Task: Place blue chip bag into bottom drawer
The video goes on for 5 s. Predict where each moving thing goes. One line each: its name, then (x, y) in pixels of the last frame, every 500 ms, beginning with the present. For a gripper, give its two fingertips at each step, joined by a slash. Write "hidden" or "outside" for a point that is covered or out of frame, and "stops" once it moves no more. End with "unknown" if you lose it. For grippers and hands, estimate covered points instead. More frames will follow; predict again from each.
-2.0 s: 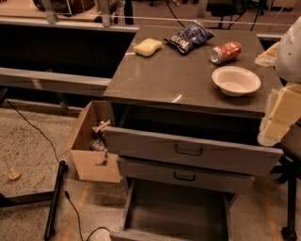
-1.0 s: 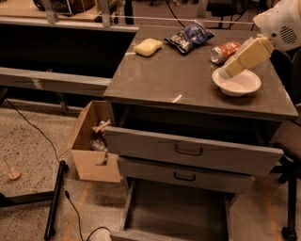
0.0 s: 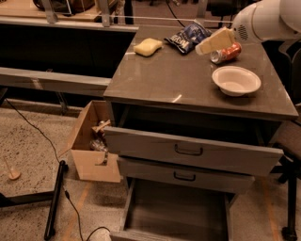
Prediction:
robot gripper: (198, 51)/(207, 41) (198, 48)/(207, 39) (194, 41)/(204, 34) (193, 44)/(203, 36) (190, 45)/(201, 36) (183, 40)/(196, 32) (178, 41)/(191, 32) (174, 42)/(188, 33) (170, 44)/(185, 34) (170, 45)/(186, 35) (170, 46)/(190, 35)

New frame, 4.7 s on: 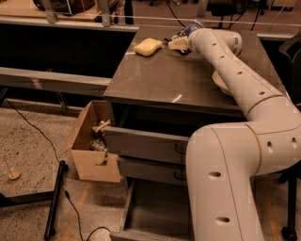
blue chip bag: (190, 37) (188, 36) (187, 35) (186, 35) (189, 36) (192, 38) (192, 44) (190, 45) (191, 41) (191, 35) (178, 57)
robot gripper: (169, 46)/(186, 35) (172, 45)/(189, 35) (175, 45)/(189, 36) (177, 44)/(185, 37) (183, 41)/(190, 36) (193, 39)/(198, 36) (197, 46)/(200, 41) (195, 46)/(198, 41) (197, 41)/(200, 37) (197, 34)/(201, 31) (184, 56)/(187, 52)

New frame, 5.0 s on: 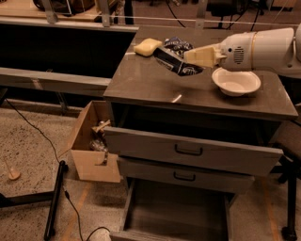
blue chip bag: (178, 57) (170, 65) (162, 74) (156, 102) (156, 135) (158, 157) (156, 164) (154, 180) (156, 196) (159, 203) (161, 191)
robot gripper: (184, 56)/(187, 52) (177, 65)/(180, 61) (170, 74)/(173, 70) (163, 103)/(166, 98) (163, 135)/(166, 130) (161, 158)/(165, 153) (159, 165)/(163, 160) (155, 182)/(160, 177) (157, 199)/(162, 194) (158, 207)/(163, 201) (159, 195)/(164, 190)

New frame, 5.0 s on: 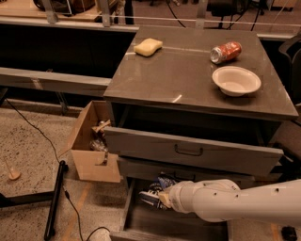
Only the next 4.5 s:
blue chip bag: (161, 191) (162, 193) (159, 197) (156, 202) (156, 206) (156, 210) (158, 212) (162, 217) (166, 220) (166, 220)
robot gripper: (159, 195)/(164, 190) (159, 197)/(164, 192) (156, 201)/(161, 197) (153, 207)/(158, 202) (153, 211)/(159, 206) (154, 215)/(159, 210) (155, 217)/(160, 212) (154, 216)/(165, 209) (155, 216)/(175, 207) (158, 215)/(182, 207)

